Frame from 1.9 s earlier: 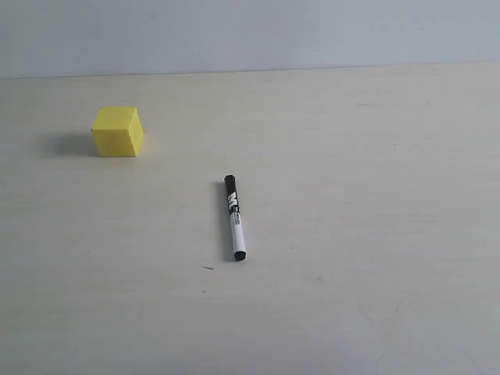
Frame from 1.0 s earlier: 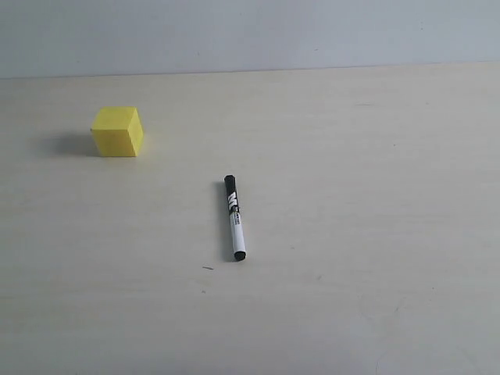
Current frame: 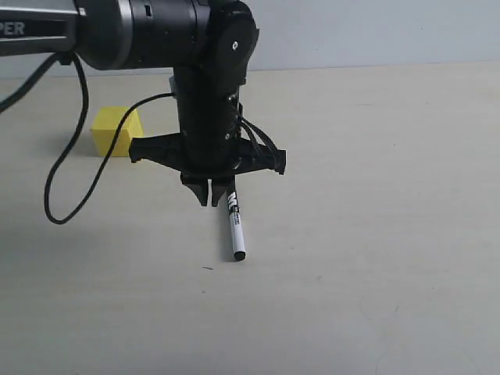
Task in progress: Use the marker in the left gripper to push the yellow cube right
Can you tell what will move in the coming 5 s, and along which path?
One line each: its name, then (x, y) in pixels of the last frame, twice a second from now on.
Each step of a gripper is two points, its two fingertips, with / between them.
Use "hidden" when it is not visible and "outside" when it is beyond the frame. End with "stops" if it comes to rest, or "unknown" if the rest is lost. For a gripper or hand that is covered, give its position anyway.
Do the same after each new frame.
black and white marker: (234, 218) (234, 218) (236, 218) (227, 204) (28, 82) (7, 92) (25, 112) (26, 122) (54, 128) (101, 134) (146, 140)
yellow cube: (117, 132) (117, 132) (117, 132) (117, 132) (117, 132) (117, 132) (117, 132) (117, 132) (140, 132) (174, 133) (207, 133)
robot's left gripper: (204, 205)/(213, 206) (217, 232)/(249, 232) (228, 240)/(260, 239) (235, 232)/(251, 234) outside outside (1, 119)/(2, 130) (4, 120)/(3, 131) (30, 129)/(28, 139) (56, 139)/(54, 150) (122, 139)/(120, 150)

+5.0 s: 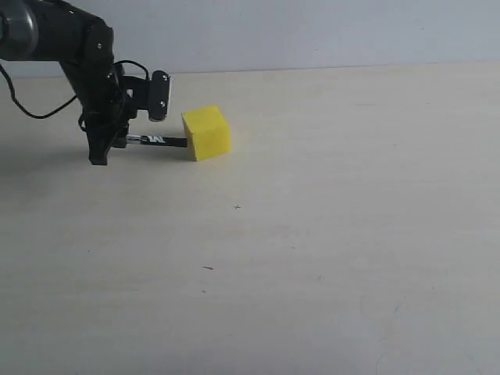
black and white marker: (145, 140) (163, 138) (181, 137) (191, 136) (167, 134) (144, 133) (139, 127) (147, 119) (149, 114) (146, 112) (155, 118)
yellow cube: (206, 133) (224, 130) (241, 127) (256, 125) stops
robot's left gripper: (118, 139)/(116, 149) (147, 133)/(146, 145) (128, 133)/(128, 145) (175, 138)/(176, 149) (150, 145)/(150, 156) (111, 135)/(113, 146) (112, 134)/(114, 145) (127, 121)/(129, 132) (127, 118)/(130, 130) (125, 115)/(126, 126) (136, 120)/(138, 131)

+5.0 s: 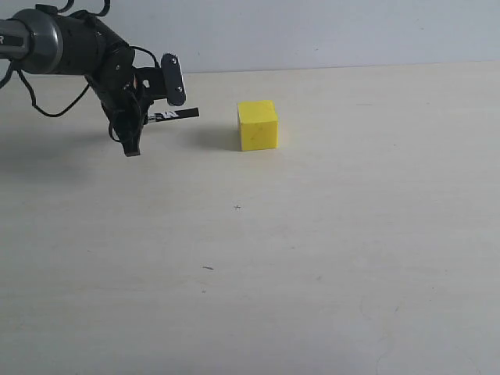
black and white marker: (155, 118) (228, 141) (192, 123) (258, 120) (280, 130) (273, 122) (296, 126) (291, 120) (278, 110) (253, 146) (255, 161)
yellow cube: (257, 125) (295, 126) (295, 126) (330, 127) (337, 127) (352, 126) (360, 124) stops
robot's left gripper: (136, 120)/(138, 131) (206, 141)/(206, 152) (174, 124)/(175, 135) (230, 113)/(229, 126) (252, 124)/(252, 136) (240, 119)/(241, 132) (265, 119)/(266, 131) (242, 128)/(246, 141) (250, 120)/(259, 131) (232, 158)/(244, 169) (249, 177)/(266, 178)

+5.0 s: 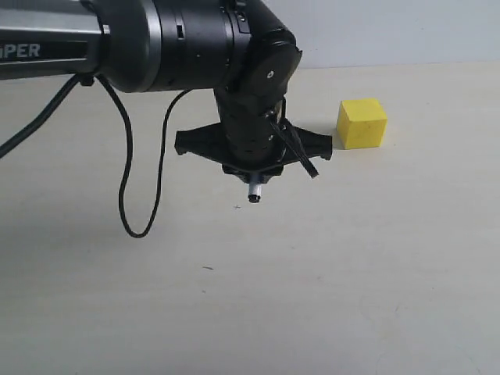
black and white marker: (255, 161) (234, 201) (233, 205) (232, 208) stops
robot's left gripper: (249, 177)/(266, 178) (231, 224)/(246, 224) (227, 230)/(242, 229) (225, 235)/(241, 234) (203, 221)/(270, 221) (242, 170)/(243, 171) (122, 306)/(122, 306) (105, 333)/(106, 333) (92, 312)/(93, 313) (44, 117)/(45, 117) outside

